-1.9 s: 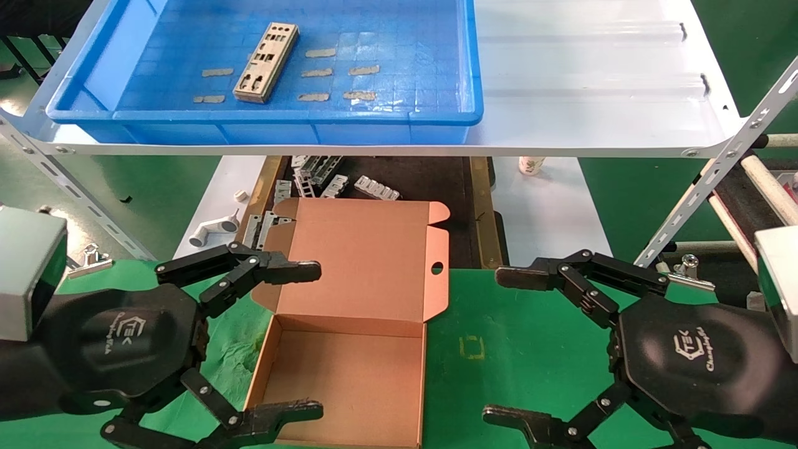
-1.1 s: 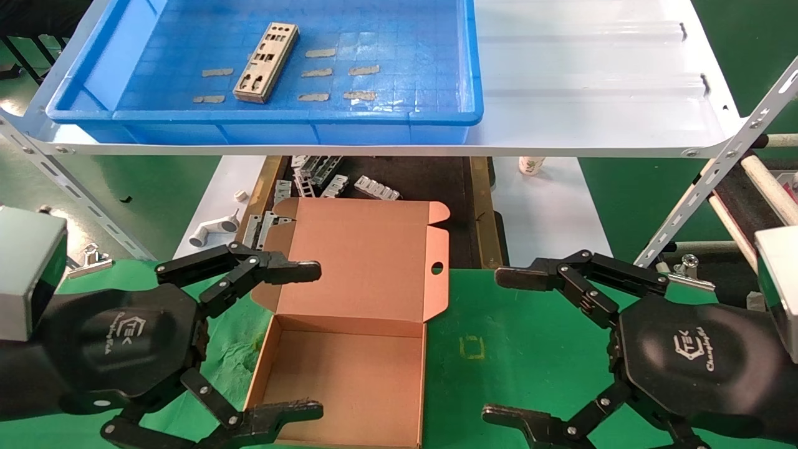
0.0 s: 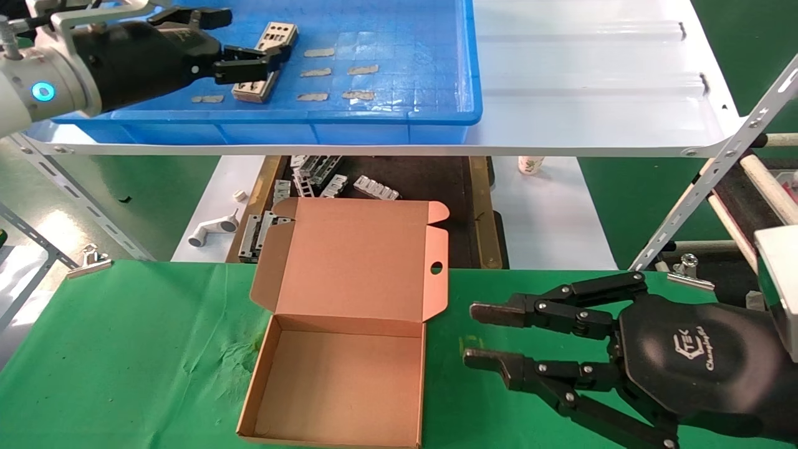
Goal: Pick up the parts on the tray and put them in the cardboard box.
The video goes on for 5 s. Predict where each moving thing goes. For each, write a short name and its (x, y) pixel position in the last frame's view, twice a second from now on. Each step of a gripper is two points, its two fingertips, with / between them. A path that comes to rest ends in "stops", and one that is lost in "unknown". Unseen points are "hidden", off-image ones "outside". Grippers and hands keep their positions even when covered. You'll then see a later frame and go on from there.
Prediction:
metal I/O shield plate: (267, 61) (267, 61) (267, 61) (266, 61) (264, 56) (267, 37) (269, 19) (301, 63) (306, 254) (316, 377) (343, 373)
left gripper: (231, 16)/(289, 52) (232, 25)/(290, 55) (238, 34)/(292, 56) (249, 43)/(288, 57) (260, 45)/(281, 53) (271, 26)/(288, 31) (281, 7)/(295, 9) (301, 53)/(312, 76) (308, 243)/(310, 281) (329, 367)/(325, 400) (354, 365)/(350, 392)
right gripper: (471, 312)/(465, 357) (470, 324)/(467, 344) stops

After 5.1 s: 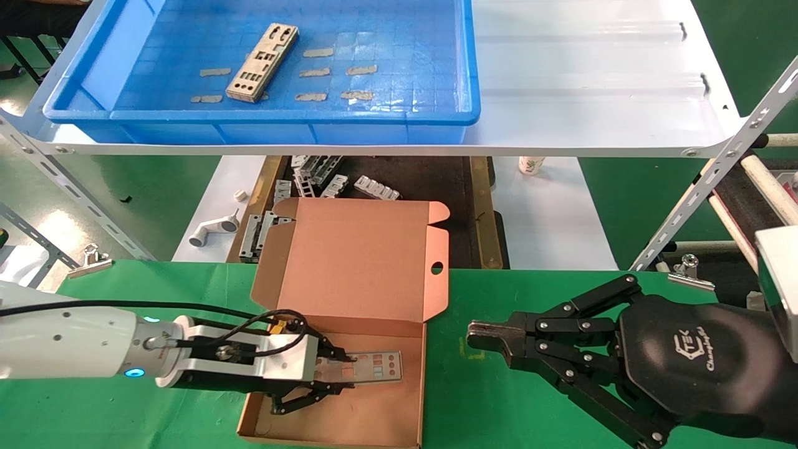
metal I/O shield plate: (347, 368) (355, 348) stops
left gripper: (357, 360)/(354, 385) (348, 359)/(353, 368) (359, 338)/(357, 359) (349, 315)/(350, 378) (342, 294)/(346, 386) (337, 279)/(343, 385) (329, 272)/(334, 392) (318, 271)/(319, 414) stops
right gripper: (469, 328)/(468, 339) (469, 328)/(468, 339) (469, 328)/(468, 339) (469, 328)/(468, 339) (470, 320)/(467, 348) (476, 298)/(468, 375) (491, 281)/(479, 404) (497, 277)/(485, 413) stops

